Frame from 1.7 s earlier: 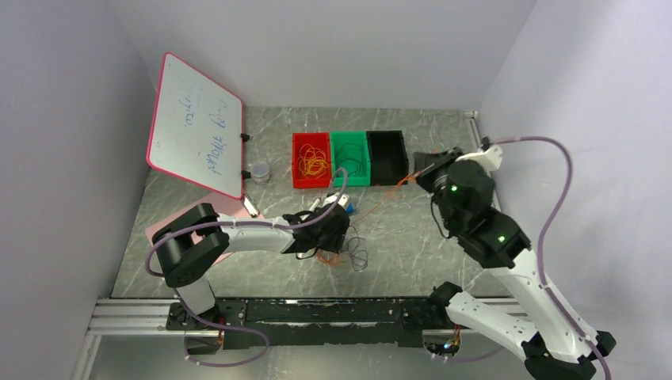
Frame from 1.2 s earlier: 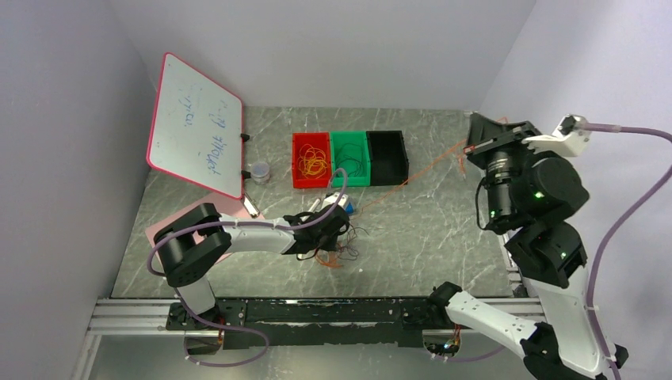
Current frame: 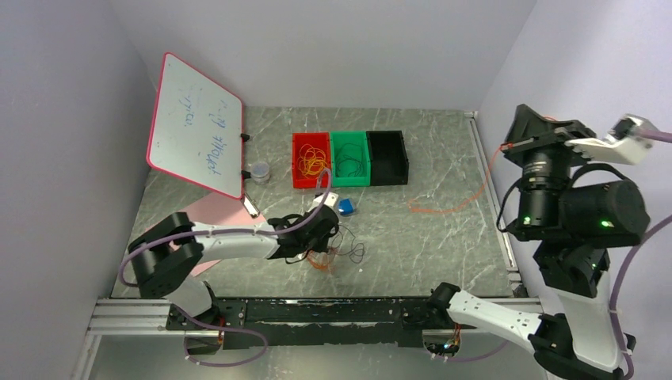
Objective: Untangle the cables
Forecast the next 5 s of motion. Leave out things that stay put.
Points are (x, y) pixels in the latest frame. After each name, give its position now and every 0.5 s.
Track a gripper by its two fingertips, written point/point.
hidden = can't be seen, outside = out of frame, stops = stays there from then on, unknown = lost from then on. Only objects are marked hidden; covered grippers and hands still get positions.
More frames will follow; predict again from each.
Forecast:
orange cable: (479, 189) (439, 199) (410, 191) (421, 170) (419, 151) (418, 137) (407, 136) (397, 150) (393, 156) (392, 156) (386, 158)
purple cable: (349, 245) (338, 237) (332, 229) stops
robot's left gripper: (326, 240)/(327, 240) (320, 227)/(335, 233) (316, 213)/(335, 221) (307, 193)/(326, 199) (295, 190)/(314, 196) stops
robot's right gripper: (521, 104)/(521, 104) (436, 114)/(436, 114) (422, 106)/(422, 106) (411, 88)/(411, 88) (420, 71)/(420, 71) (422, 62)/(422, 62) (402, 69)/(402, 69) (389, 95)/(389, 95) (379, 115)/(380, 115) (375, 129)/(377, 129) (384, 124)/(390, 124)

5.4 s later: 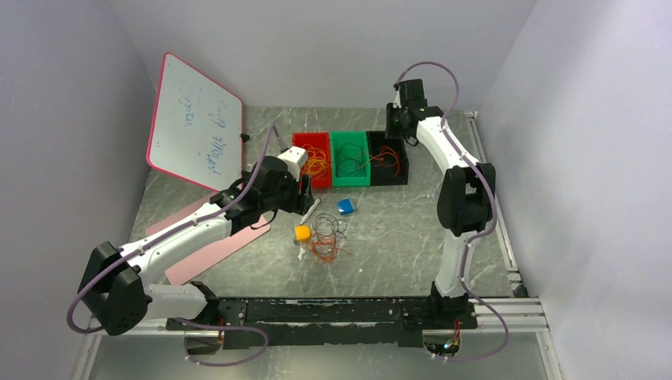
robot's right gripper: (386, 136)/(391, 136) (381, 150)/(395, 152) (382, 142)/(392, 156) (378, 147)/(384, 163) (376, 157)/(378, 163) (384, 151)/(384, 151) (397, 144)/(397, 144) (405, 143)/(405, 143) (402, 138)/(402, 138) (391, 141)/(394, 144) (390, 130)/(398, 135)

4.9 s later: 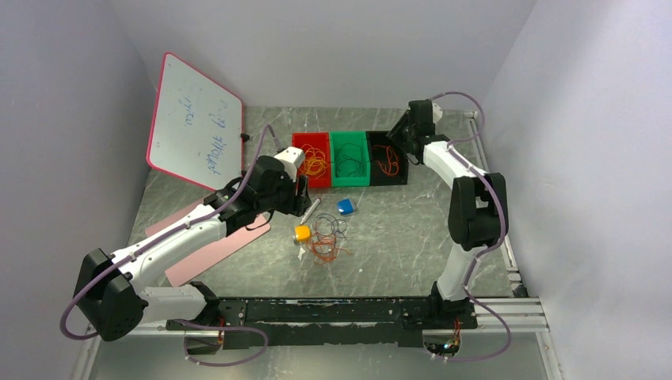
purple cable: (330, 227) (330, 227) (330, 227) (330, 227) (332, 224) (348, 212) (365, 190) (390, 157) (418, 131) (423, 117) (380, 127)
robot's left gripper: (294, 196)/(310, 202) (296, 199)/(311, 204) (302, 224)/(315, 228) (308, 232)/(321, 236) (308, 228)/(321, 232) (315, 233)/(321, 235) (317, 234)/(319, 235) stops
robot's right gripper: (389, 134)/(397, 140) (383, 143)/(392, 147) (342, 212)/(357, 210) (339, 226)/(350, 225) (343, 219)/(343, 219) (363, 183)/(363, 183) (398, 131)/(398, 131) (447, 97)/(447, 97) (495, 69)/(495, 69) (439, 83)/(439, 83) (388, 100)/(388, 100)

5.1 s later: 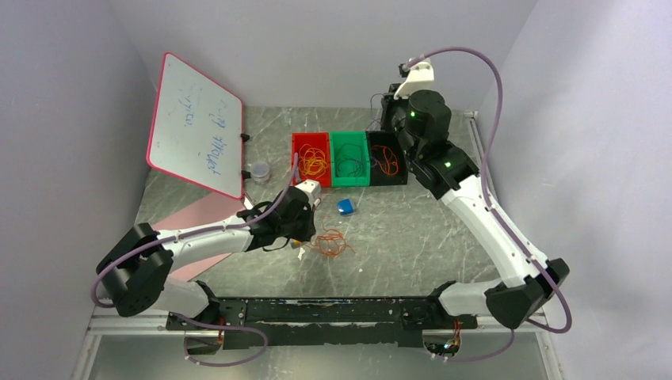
purple cable: (374, 128) (358, 123) (353, 140) (350, 157) (349, 162) stops
orange cable: (330, 242) (330, 242) (330, 242) (330, 242) (330, 242) (330, 242) (329, 241) (328, 234) (329, 222) (331, 215) (333, 208)
orange cable: (332, 245) (332, 245) (332, 245) (332, 245) (332, 245) (332, 245) (332, 243) (330, 238) (331, 227) (334, 224) (337, 220)
robot's left gripper: (315, 231)/(315, 231) (314, 231)/(315, 232) (314, 232)/(314, 232) (313, 233)/(314, 234) (313, 234)/(313, 234) (312, 235)/(312, 235) (313, 233)/(314, 233) (317, 225)/(318, 225) (328, 192)/(328, 192) (333, 176)/(333, 176) (341, 172)/(341, 172)
robot's right gripper: (384, 99)/(384, 99) (369, 99)/(369, 99) (358, 116)/(358, 116) (351, 137)/(351, 137) (348, 152)/(348, 152) (347, 157)/(350, 156) (350, 130)/(365, 128) (355, 182)/(369, 181) (337, 215)/(349, 211) (331, 205)/(341, 196) (316, 197)/(325, 187)

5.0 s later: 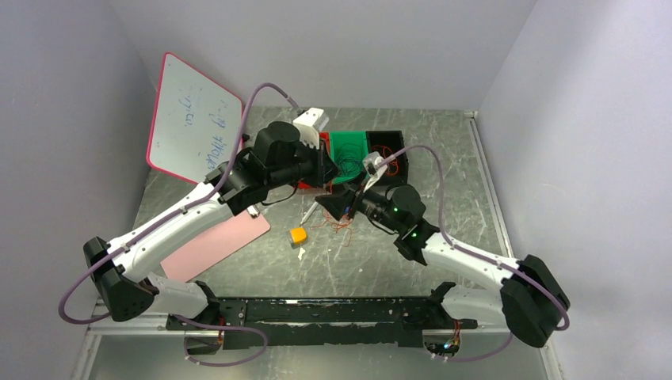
orange cable: (333, 208) (329, 195) (326, 167) (308, 174) (305, 175) (313, 188) (317, 193) stops
orange cable: (337, 220) (328, 223) (347, 249) (363, 266) (358, 275) (363, 274) (374, 286) stops
robot's left gripper: (341, 172)/(341, 172) (342, 152)/(343, 152) (318, 113)/(319, 113) (303, 96)/(303, 96) (295, 104)/(295, 105) (307, 128)/(307, 128) (314, 131)/(315, 131) (314, 132)/(314, 132) (316, 136)/(316, 137) stops
robot's right gripper: (316, 196)/(325, 187) (312, 208)/(313, 207) (330, 229)/(331, 229) (347, 240)/(347, 240) (346, 228)/(356, 226) (356, 195)/(375, 193) (352, 195)/(372, 191) (339, 203)/(357, 194) (336, 205)/(353, 195) (336, 202)/(352, 188) (338, 189)/(356, 170)

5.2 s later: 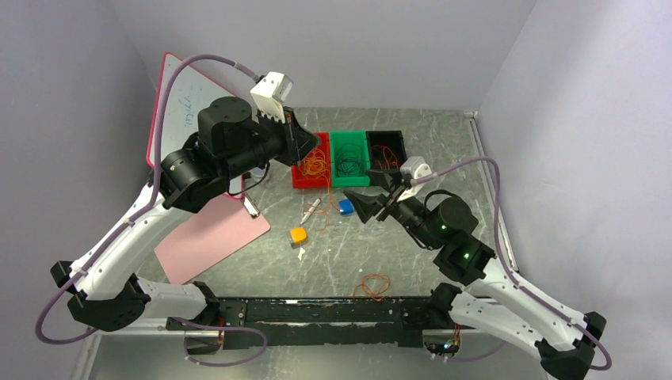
orange cable: (322, 194) (324, 197) (324, 200) (322, 194) (340, 177) (370, 156) (387, 145) (384, 148) (382, 151) (382, 157) (384, 164)
robot's left gripper: (320, 139)/(321, 139) (327, 143)/(328, 143) (329, 145)/(330, 145) (332, 147)/(333, 147) (320, 147)/(332, 152) (309, 166)/(325, 170) (293, 179)/(308, 181) (286, 180)/(300, 181) stops
robot's right gripper: (344, 189)/(363, 170) (317, 185)/(333, 166) (315, 174)/(324, 163) (319, 166)/(319, 166) (350, 158)/(350, 158) (404, 118)/(404, 118) (408, 110)/(408, 110) (398, 117)/(398, 117) (388, 134)/(388, 134) (382, 146)/(382, 146) (383, 152)/(383, 152)

